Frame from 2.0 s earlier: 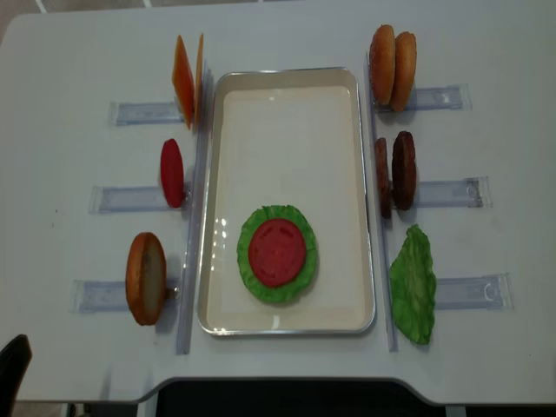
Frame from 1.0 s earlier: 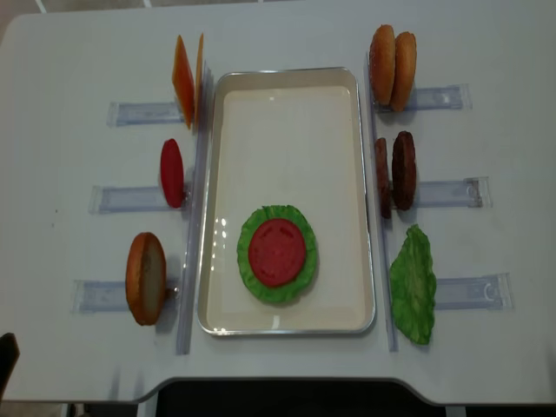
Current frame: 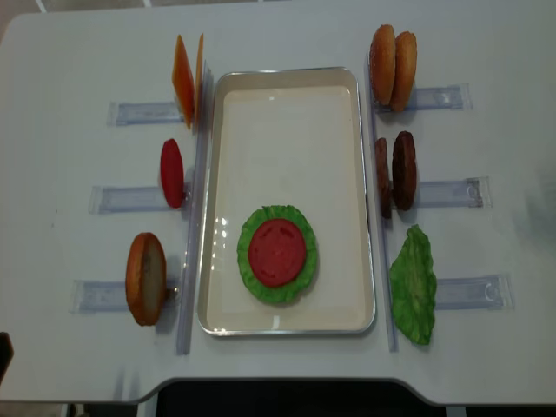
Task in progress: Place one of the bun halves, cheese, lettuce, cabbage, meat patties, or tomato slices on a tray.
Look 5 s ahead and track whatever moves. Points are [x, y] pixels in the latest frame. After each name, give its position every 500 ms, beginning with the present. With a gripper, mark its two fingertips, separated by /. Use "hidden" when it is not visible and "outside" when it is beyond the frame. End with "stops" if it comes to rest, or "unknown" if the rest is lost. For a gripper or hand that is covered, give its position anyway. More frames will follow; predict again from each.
right gripper: outside outside outside [465, 58]/[525, 62] [407, 100]/[464, 102] [370, 143]/[424, 143] [359, 148]/[412, 147] [350, 154]/[403, 151] [351, 164]/[402, 161] [355, 171]/[399, 168] [372, 169]/[393, 167]

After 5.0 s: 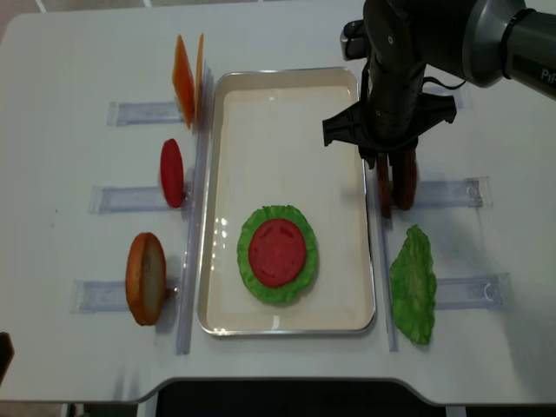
brown meat patty: [383, 177] [387, 180] [386, 176] [381, 166] [351, 169] [302, 187] [269, 214] [270, 229] [270, 241] stops
right gripper: [372, 169]/[393, 167] [379, 170]/[393, 168] [380, 163]/[392, 161] [377, 149]/[388, 148] [348, 153]/[361, 154] [302, 171]/[314, 175] [272, 197]/[282, 203] [273, 213]/[282, 219] [274, 227]/[283, 233] [275, 226]/[284, 232] [274, 225]/[288, 233]

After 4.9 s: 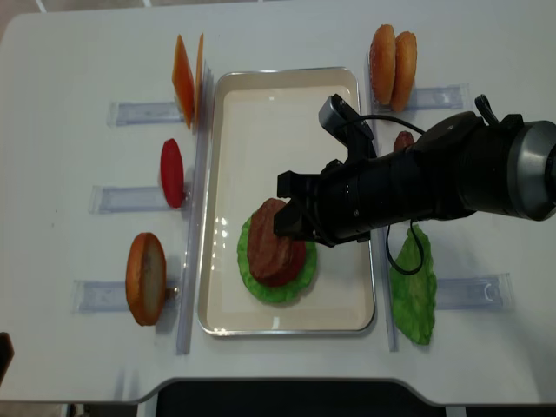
brown meat patty: [272, 240] [277, 248] stops
right gripper: [275, 226]/[284, 232] [267, 222]/[303, 239] [270, 221]/[309, 238] [279, 206]/[319, 217] [292, 174]/[336, 179] outside outside outside outside outside outside

